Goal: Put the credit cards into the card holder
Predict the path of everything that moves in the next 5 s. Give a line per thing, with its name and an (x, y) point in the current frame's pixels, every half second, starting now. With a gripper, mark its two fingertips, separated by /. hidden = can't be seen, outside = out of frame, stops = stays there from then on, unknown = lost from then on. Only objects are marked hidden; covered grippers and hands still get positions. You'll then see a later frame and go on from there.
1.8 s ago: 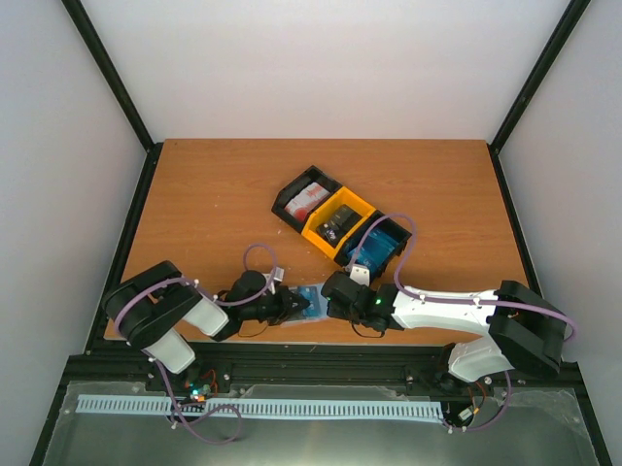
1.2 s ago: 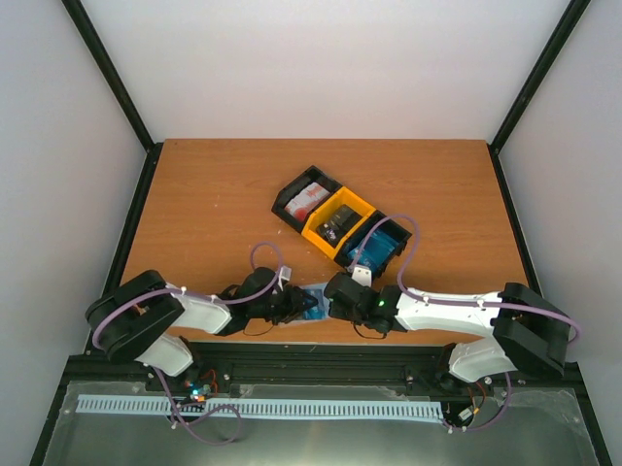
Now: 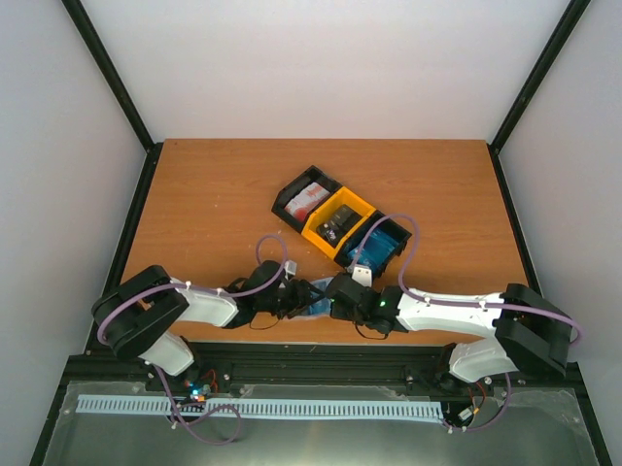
robot's left gripper: (312, 303)/(324, 295) (304, 302)/(322, 292) (300, 302)/(320, 294) (294, 307)/(313, 300) (296, 303)/(314, 299) (294, 303)/(316, 299) (290, 296)/(305, 293) (298, 302)/(307, 300) (297, 303)/(305, 301) (297, 303)/(305, 301) (291, 300)/(301, 298)
robot's right gripper: (338, 303)/(339, 303) (345, 309)/(346, 309) (343, 308)/(343, 308) (334, 308)/(334, 308) (330, 310)/(330, 310) (330, 309)/(330, 309) (327, 304)/(327, 304) (328, 309)/(328, 309) (326, 309)/(327, 309) (327, 310)/(327, 310) (319, 310)/(320, 310)

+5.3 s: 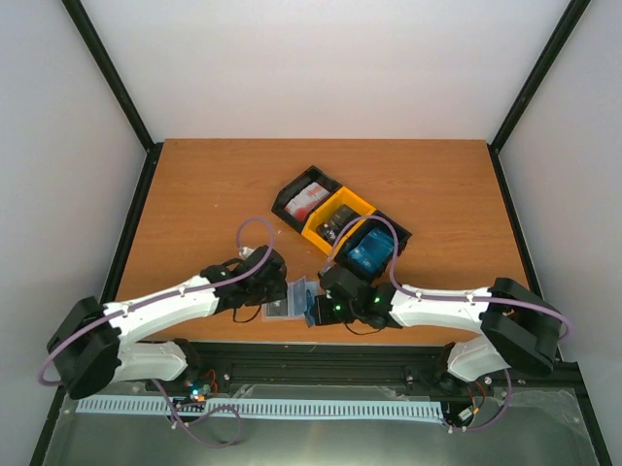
blue credit card: (309, 303) (295, 305) (296, 303) (296, 303) (297, 300) (298, 296) (299, 292) (296, 294) (292, 297) (287, 299) (285, 301)
robot's left gripper: (273, 289)/(286, 286) (260, 285)/(277, 279) (270, 296)/(279, 294) (281, 301)/(283, 300) (276, 300)/(279, 299) (248, 291)/(266, 284) (257, 306)/(277, 297) (256, 307)/(271, 301) (257, 308)/(267, 304) stops
robot's right gripper: (311, 311)/(311, 311) (296, 310)/(296, 310) (300, 306)/(300, 306) (300, 307)/(300, 307) (300, 307)/(300, 307) (309, 293)/(310, 293) (304, 294)/(305, 294) (295, 298)/(296, 298) (294, 302)/(294, 302) stops

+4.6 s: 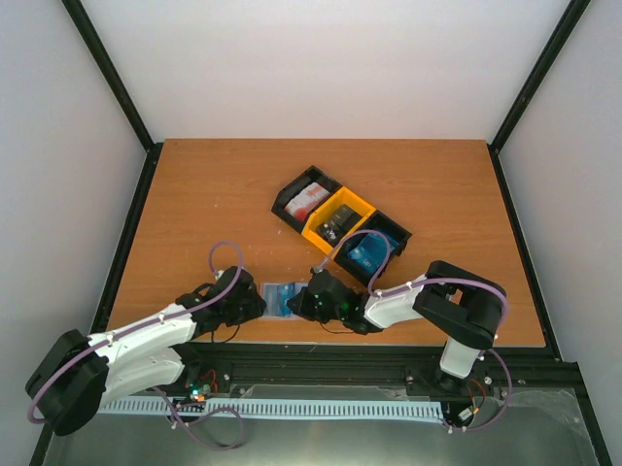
robot's left gripper: (258, 308)/(266, 305) (259, 306)/(266, 303) (259, 306)/(267, 303) (257, 307)/(267, 303) (258, 308)/(271, 304) (264, 310)/(275, 307) (264, 312)/(274, 309) (253, 295)/(274, 289) (269, 262)/(296, 254) (292, 234)/(314, 223) (300, 237)/(317, 232)
robot's right gripper: (287, 305)/(288, 305) (290, 307)/(290, 307) (280, 305)/(285, 308) (285, 306)/(299, 309) (289, 303)/(303, 302) (278, 306)/(293, 304) (275, 305)/(290, 304) (306, 257)/(328, 254) (353, 223)/(379, 221) (333, 214)/(355, 209) (330, 223)/(343, 218)

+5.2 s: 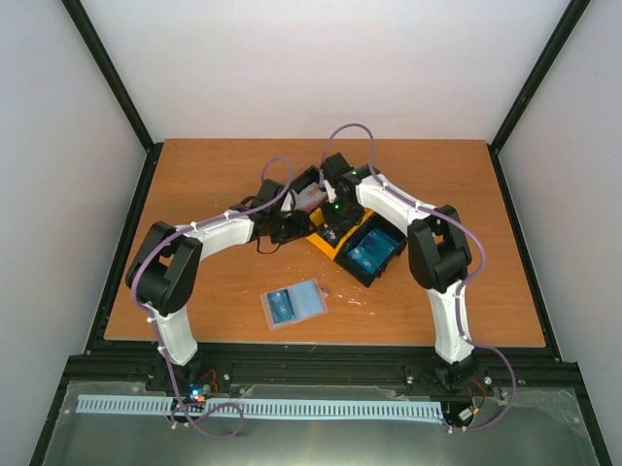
black credit card: (331, 231) (331, 231) (331, 231) (331, 231) (331, 231) (331, 231) (327, 228) (320, 214) (300, 248) (292, 256) (284, 264)
robot's left gripper: (300, 234)/(315, 228) (300, 235)/(311, 232) (301, 238)/(312, 234) (301, 238)/(312, 234) (302, 238)/(313, 235) (302, 238)/(313, 234) (301, 236)/(313, 232) (283, 223)/(300, 216) (280, 260)/(291, 242) (284, 260)/(285, 251) (282, 258)/(282, 258)
robot's right gripper: (328, 225)/(341, 221) (326, 232)/(338, 227) (324, 235)/(333, 231) (320, 232)/(329, 229) (314, 236)/(322, 234) (318, 239)/(323, 238) (325, 223)/(325, 223) (324, 211)/(324, 211) (300, 245)/(300, 245) (291, 251)/(292, 251) (297, 258)/(303, 263)

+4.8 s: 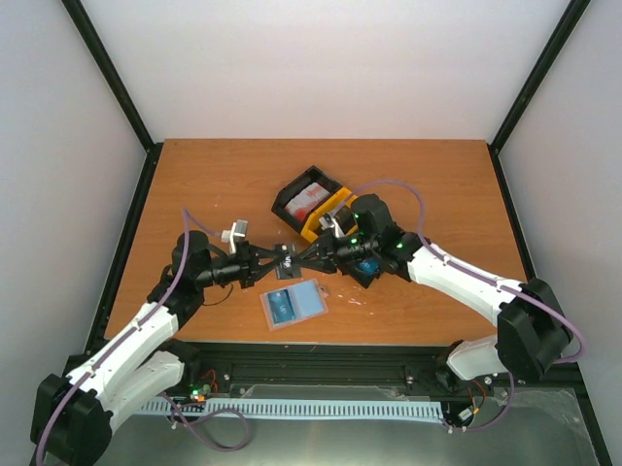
black credit card: (287, 261) (280, 277) (274, 305) (277, 303) (282, 302) (286, 303) (289, 302) stops
robot's left gripper: (283, 256)/(283, 256) (270, 268)/(270, 268) (272, 302)/(273, 302) (276, 297)/(276, 297) (280, 299)/(280, 299) (283, 298)/(283, 298) (286, 299)/(286, 299) (288, 299)/(288, 298) (293, 299)/(295, 297) (286, 301)/(296, 290) (283, 302)/(297, 288)
robot's right gripper: (295, 260)/(297, 262) (308, 272)/(320, 274) (301, 303)/(314, 300) (304, 297)/(317, 295) (314, 300)/(327, 297) (312, 301)/(323, 299) stops

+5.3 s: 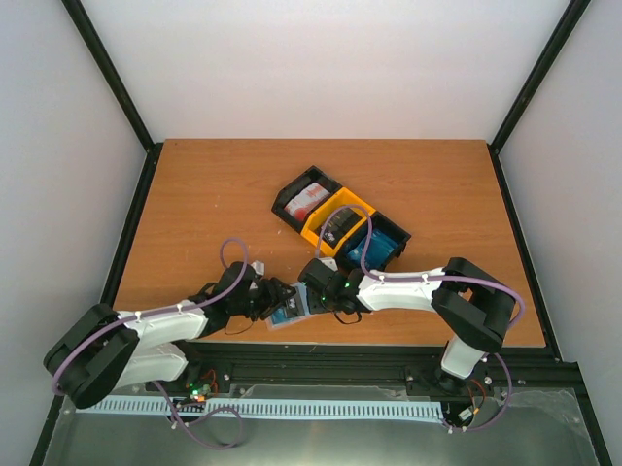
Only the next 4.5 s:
clear plastic card holder: (294, 304) (294, 304) (294, 304) (281, 309) (268, 313) (255, 317) (253, 313) (253, 308) stops
blue credit card: (280, 307) (280, 307) (280, 307) (269, 312) (255, 316) (242, 321) (240, 316) stops
black credit card: (293, 303) (293, 303) (295, 303) (283, 308) (269, 312) (255, 316) (253, 311) stops
robot's left gripper: (283, 302)/(295, 291) (282, 302)/(298, 291) (290, 305)/(305, 295) (279, 310)/(298, 298) (269, 313)/(294, 301) (250, 316)/(277, 301) (264, 303)/(284, 297) (248, 303)/(277, 292) (238, 303)/(270, 293) (234, 312)/(262, 301)
robot's right gripper: (311, 301)/(322, 299) (310, 301)/(322, 299) (310, 300)/(322, 299) (311, 298)/(325, 296) (307, 305)/(321, 302) (302, 309)/(316, 305) (305, 305)/(320, 302) (304, 302)/(319, 299) (302, 303)/(317, 300) (298, 307)/(312, 304)

